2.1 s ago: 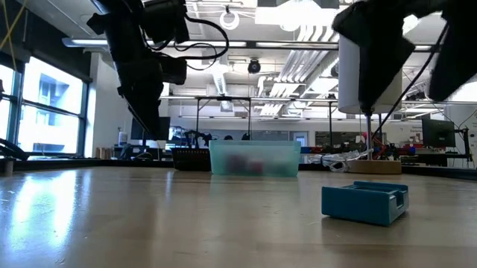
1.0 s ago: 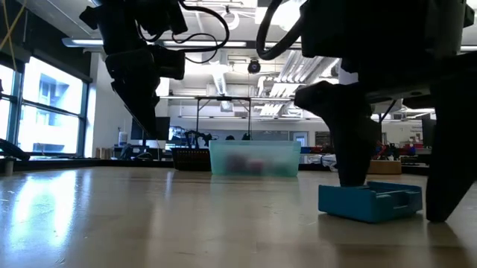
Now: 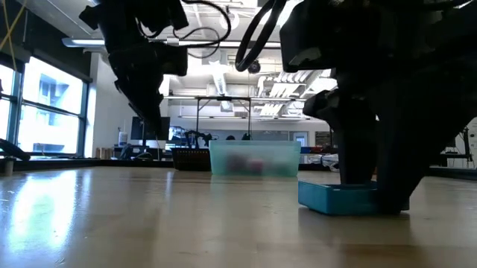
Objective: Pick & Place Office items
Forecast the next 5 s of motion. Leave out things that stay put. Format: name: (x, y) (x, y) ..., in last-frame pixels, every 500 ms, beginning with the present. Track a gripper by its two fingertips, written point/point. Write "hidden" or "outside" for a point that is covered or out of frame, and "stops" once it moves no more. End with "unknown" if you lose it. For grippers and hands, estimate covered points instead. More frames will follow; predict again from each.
teal rectangular plastic holder: (353, 198) (315, 157) (292, 128) (289, 116) (277, 114) (271, 115) (267, 116) (264, 118) (260, 120) (240, 103) (198, 107)
robot's left gripper: (160, 135)/(159, 131) (216, 115)/(213, 99) (254, 115)/(259, 93) (263, 110)/(273, 86) (263, 110)/(273, 87) (263, 115)/(273, 94) (264, 124)/(270, 115) (263, 126)/(265, 123) (257, 129)/(260, 126) (244, 97)/(246, 94) (193, 72)/(195, 71)
robot's right gripper: (369, 220)/(347, 211) (324, 174)/(318, 160) (294, 137)/(297, 125) (295, 133)/(298, 121) (281, 125)/(286, 115) (273, 117)/(279, 106) (272, 118)/(277, 107) (271, 126)/(278, 106) (298, 108)/(300, 85) (310, 100)/(311, 80) (319, 117)/(320, 99)

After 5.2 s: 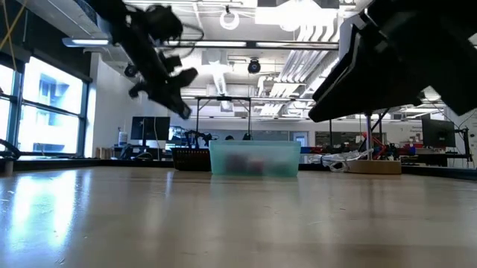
teal rectangular plastic holder: (180, 109) (183, 141) (186, 144) (188, 147) (190, 150) (191, 155) hidden hidden hidden hidden hidden
robot's left gripper: (179, 109)/(182, 108) (185, 140)/(188, 140) (186, 142)/(190, 142) (188, 142)/(192, 143) (188, 143)/(192, 143) (191, 144)/(196, 145) (193, 141)/(201, 144) (196, 128)/(203, 131) (159, 74)/(163, 77) (132, 74)/(132, 74) (148, 43)/(148, 43)
robot's right gripper: (311, 114)/(314, 99) (307, 126)/(311, 111) (305, 129)/(310, 115) (315, 140)/(319, 126) (312, 142)/(317, 130) (307, 142)/(313, 131) (296, 131)/(302, 117) (285, 112)/(291, 97) (328, 16)/(330, 13) (370, 44)/(370, 44) (369, 87)/(369, 87)

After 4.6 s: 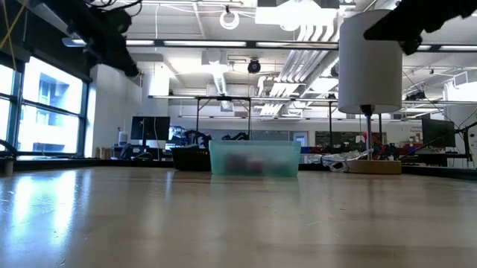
robot's left gripper: (138, 72)/(138, 72) (142, 39)/(142, 39) (120, 49)/(120, 49) (124, 55)/(124, 55) (124, 67)/(124, 67) (124, 84)/(124, 84) stops
robot's right gripper: (363, 38)/(363, 38) (372, 84)/(372, 84) (369, 76)/(369, 76) (370, 79)/(370, 79) stops

